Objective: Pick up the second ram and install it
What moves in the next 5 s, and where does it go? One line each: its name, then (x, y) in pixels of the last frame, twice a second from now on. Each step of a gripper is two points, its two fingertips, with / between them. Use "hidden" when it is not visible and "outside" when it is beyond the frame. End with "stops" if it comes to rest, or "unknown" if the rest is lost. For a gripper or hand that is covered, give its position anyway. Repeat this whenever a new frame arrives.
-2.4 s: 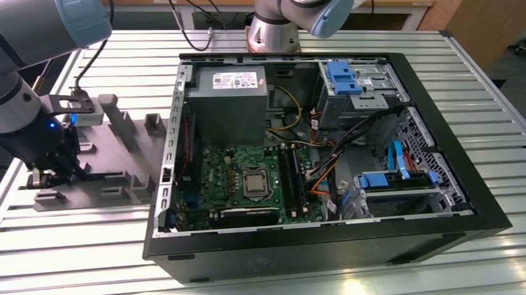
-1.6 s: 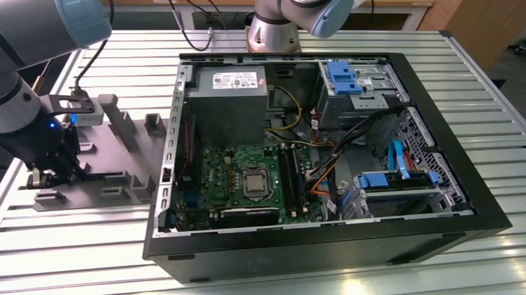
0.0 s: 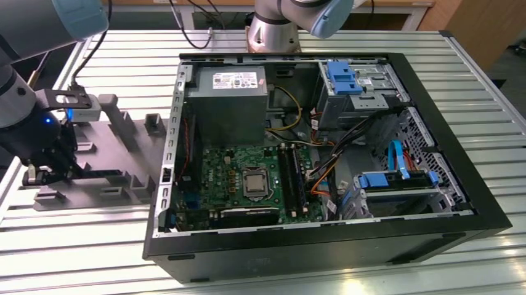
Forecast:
RAM stick: (81, 175) (81, 174) (80, 173) (79, 172) (77, 171) (76, 169) (74, 167) (73, 166) (71, 164) (69, 162) (68, 160)
gripper: (78, 180)/(78, 182) (78, 180)/(77, 182) (77, 180)/(77, 182) (76, 178)/(75, 180) (74, 177)/(73, 179) (72, 175)/(72, 177) (71, 174)/(70, 176) (69, 172)/(68, 174) (67, 171)/(66, 173) (65, 169)/(65, 171) (64, 168)/(63, 170)

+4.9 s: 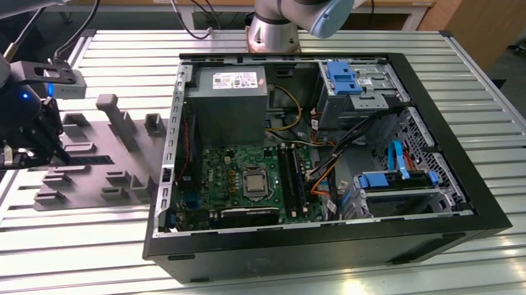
RAM stick: (68, 161) (67, 159) (66, 158) (64, 157) (62, 155) (61, 153) (60, 152) (59, 150) (58, 148) (56, 147) (54, 145)
gripper: (64, 168)/(64, 170) (63, 167)/(62, 169) (61, 165)/(61, 167) (60, 164)/(59, 166) (58, 162)/(57, 164) (56, 161)/(55, 163) (55, 159)/(54, 161) (53, 158)/(52, 160) (51, 156)/(50, 158) (50, 155)/(49, 157) (48, 153)/(47, 155)

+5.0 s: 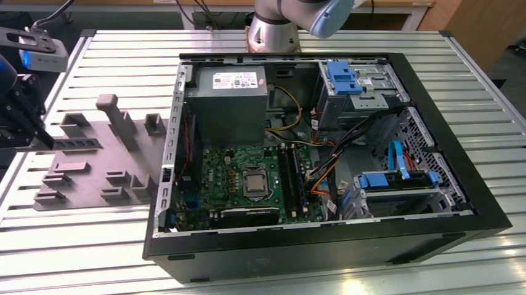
RAM stick: (54, 145) (53, 143) (52, 141) (51, 140) (50, 139) (49, 138) (48, 137) (44, 133) (40, 129) (35, 124) (30, 119)
gripper: (48, 153)/(47, 155) (46, 151)/(45, 154) (44, 149)/(43, 152) (41, 147)/(40, 149) (40, 146)/(39, 148) (40, 146)/(39, 148) (40, 146)/(39, 148) (37, 144)/(36, 146) (32, 139)/(31, 141) (27, 134)/(26, 136) (21, 129)/(20, 132)

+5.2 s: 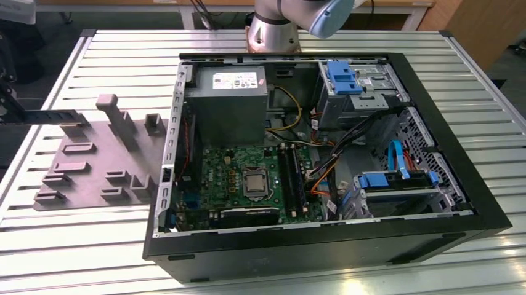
RAM stick: (28, 117) (22, 112) (15, 106) (9, 101) (6, 98) (4, 94) stops
gripper: (19, 127)/(18, 130) (14, 123)/(12, 125) (8, 117)/(7, 120) (2, 112)/(1, 115) outside outside outside outside outside outside outside

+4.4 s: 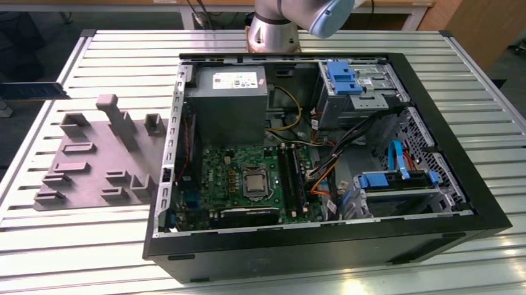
RAM stick: (3, 92) (5, 92) (7, 92) (11, 92) (15, 92) (19, 91) (22, 91) (26, 91) (29, 91) (33, 91) (37, 91)
gripper: outside outside (1, 103)/outside (5, 103)/(3, 106) (9, 103)/(8, 106) (13, 103)/(12, 105) (17, 103)/(15, 105) (20, 103)/(19, 105) (24, 102)/(22, 105) (28, 102)/(27, 105) (33, 102)/(32, 105)

